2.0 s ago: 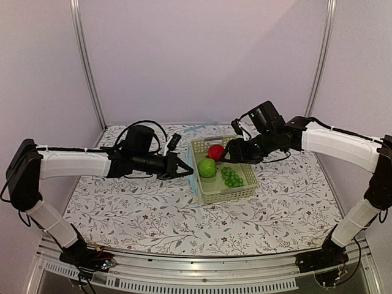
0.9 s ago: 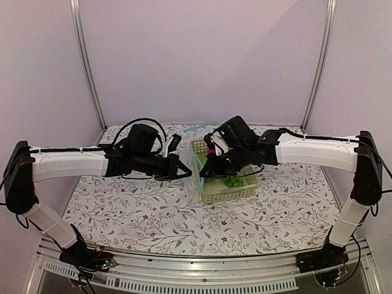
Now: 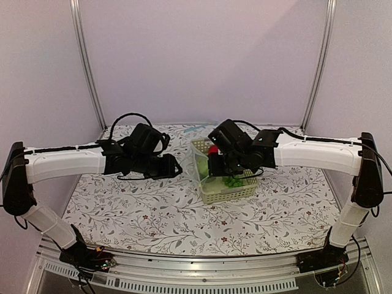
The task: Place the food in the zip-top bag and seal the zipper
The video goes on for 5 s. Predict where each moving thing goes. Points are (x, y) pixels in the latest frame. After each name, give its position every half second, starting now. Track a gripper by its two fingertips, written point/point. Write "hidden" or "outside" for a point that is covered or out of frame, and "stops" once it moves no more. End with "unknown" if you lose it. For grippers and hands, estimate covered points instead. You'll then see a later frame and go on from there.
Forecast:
clear zip-top bag with blue zipper: (194, 170) (194, 169) (186, 172) (168, 177) (164, 181) (172, 182) (180, 182) stops
green apple: (207, 168) (207, 168) (207, 168) hidden (207, 168) (207, 168) (207, 168) (208, 167) (210, 166) (206, 164) (194, 175)
robot's left gripper: (173, 172)/(181, 171) (181, 169)/(181, 169) (170, 173)/(170, 173) (158, 180)/(158, 180) (158, 178)/(158, 178) (175, 185)/(175, 185) (178, 181)/(178, 181) (178, 183)/(178, 183) (176, 186)/(176, 186) (180, 183)/(180, 183) (181, 181)/(181, 181)
robot's right gripper: (213, 168)/(214, 168) (210, 167)/(210, 167) (205, 171)/(206, 171) (192, 184)/(197, 184) (191, 171)/(204, 171) (200, 169)/(216, 169) (205, 164)/(224, 165) (201, 162)/(217, 165) (205, 161)/(218, 164) (199, 151)/(209, 157) (181, 159)/(188, 165)

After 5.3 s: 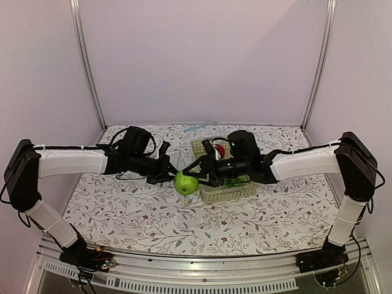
clear zip-top bag with blue zipper: (180, 183) (176, 183) (172, 183) (180, 190) (186, 196) (188, 197) (191, 194) (196, 184) (198, 178) (198, 176) (197, 172)
green apple: (186, 183) (190, 180) (195, 177) (195, 174) (198, 179) (202, 182) (206, 179) (216, 181) (222, 183) stops
robot's left gripper: (181, 177)/(181, 177) (183, 175)/(183, 175) (185, 177)/(185, 177) (191, 179)/(191, 179) (194, 177)/(194, 177) (194, 179)/(194, 179) (195, 174)/(195, 174) (198, 171)/(198, 171) (199, 173)/(199, 173) (198, 173)/(198, 173) (182, 170)/(182, 170)
robot's right gripper: (184, 173)/(192, 179) (191, 175)/(201, 180) (191, 168)/(202, 174) (191, 166)/(202, 172) (190, 174)/(201, 180) (192, 177)/(204, 183) (200, 172)/(212, 179) (207, 170)/(217, 176) (210, 165)/(224, 167) (201, 171)/(211, 170) (213, 170)/(213, 170)

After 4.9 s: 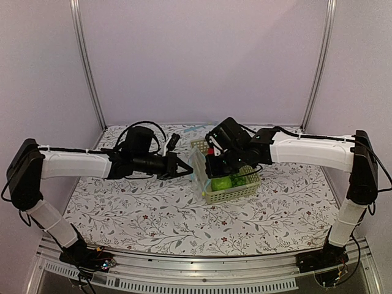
clear zip-top bag with blue zipper: (198, 173) (195, 171) (194, 170) (198, 173) (202, 177) (201, 179) (199, 180) (197, 182) (199, 178) (205, 181) (208, 185)
robot's left gripper: (192, 171)/(192, 171) (171, 169)/(171, 169) (167, 167)/(180, 165) (173, 143)/(192, 148) (179, 151)/(197, 160) (183, 151)/(196, 160) (187, 156)/(192, 162) (191, 160)/(191, 160) (187, 165)/(187, 165) (177, 143)/(190, 161) (181, 139)/(195, 155)
robot's right gripper: (207, 172)/(208, 172) (210, 164)/(210, 164) (204, 166)/(205, 166) (203, 167)/(204, 167) (204, 171)/(205, 171) (205, 173)/(205, 173) (202, 180)/(202, 179) (202, 180)/(203, 180) (210, 170)/(210, 170) (207, 170)/(207, 170) (210, 177)/(211, 177)

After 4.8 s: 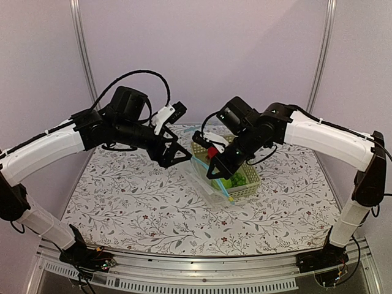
clear zip-top bag with blue zipper: (208, 184) (209, 185) (212, 185) (209, 186) (208, 186) (206, 186) (204, 186) (189, 186) (182, 189) stops
robot's left gripper: (178, 140)/(191, 157) (184, 145)/(199, 159) (185, 153)/(197, 164) (187, 155)/(197, 168) (188, 150)/(195, 164) (191, 157)/(194, 165) (192, 163)/(192, 163) (175, 168)/(175, 168) (167, 172)/(167, 172) stops
robot's right gripper: (209, 177)/(209, 176) (209, 176)/(209, 176) (210, 176)/(210, 176) (208, 178)/(208, 178) (205, 181)/(205, 181) (205, 181)/(205, 181) (207, 178)/(207, 178) (201, 173)/(216, 165) (214, 173)/(233, 168) (211, 187)/(228, 182) (212, 183)/(227, 179)

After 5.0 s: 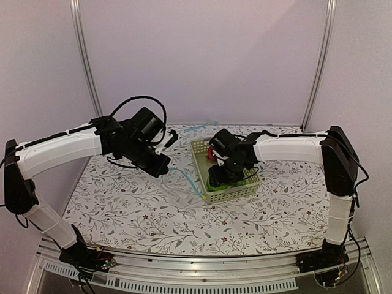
clear zip-top bag with blue zipper: (182, 189) (185, 187) (188, 187) (186, 187) (187, 187) (185, 185) (181, 184) (180, 183) (178, 182) (176, 181) (175, 179)
green apple: (217, 183) (214, 155) (187, 175) (189, 181) (190, 185) (186, 184) (182, 182) (180, 182) (178, 182) (176, 180) (175, 179)
robot's left gripper: (166, 171)/(166, 171) (170, 169)/(170, 169) (172, 170)/(172, 170) (176, 172)/(176, 172) (178, 170)/(178, 170) (173, 169)/(173, 169) (170, 167)/(170, 167) (170, 167)/(170, 167) (171, 167)/(171, 167) (171, 167)/(171, 167) (168, 163)/(168, 163)
robot's right gripper: (212, 183)/(227, 179) (212, 151)/(225, 150) (185, 177)/(197, 176) (184, 181)/(199, 179) (185, 187)/(200, 184) (184, 187)/(204, 182) (193, 186)/(207, 183) (195, 187)/(206, 185) (190, 188)/(199, 185) (187, 191)/(195, 189) (186, 188)/(189, 188)

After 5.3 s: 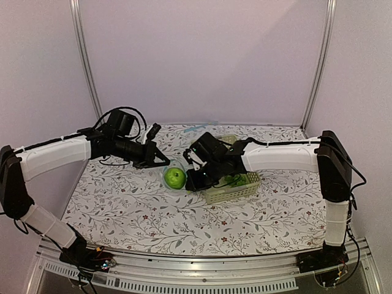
clear zip-top bag with blue zipper: (175, 178) (177, 184) (178, 189) (173, 188) (174, 184) (176, 177) (175, 178) (174, 178) (179, 182) (183, 185) (186, 186)
green apple: (175, 178) (178, 183) (180, 187) (175, 187) (175, 182) (177, 176) (177, 177) (177, 178) (180, 181) (184, 184) (186, 186)
robot's left gripper: (169, 163)/(169, 163) (171, 167)/(171, 167) (174, 173)/(174, 173) (175, 174)/(175, 174) (174, 169)/(174, 169) (172, 160)/(172, 160) (172, 162)/(172, 162) (171, 163)/(171, 163) (170, 164)/(170, 164) (168, 169)/(168, 169) (176, 173)/(176, 173)
robot's right gripper: (187, 188)/(190, 187) (198, 170)/(205, 168) (183, 189)/(189, 188) (173, 190)/(179, 189) (175, 191)/(183, 189) (192, 187)/(204, 182) (176, 190)/(184, 183) (170, 195)/(176, 188) (173, 193)/(174, 193) (186, 180)/(186, 180) (191, 201)/(198, 191)

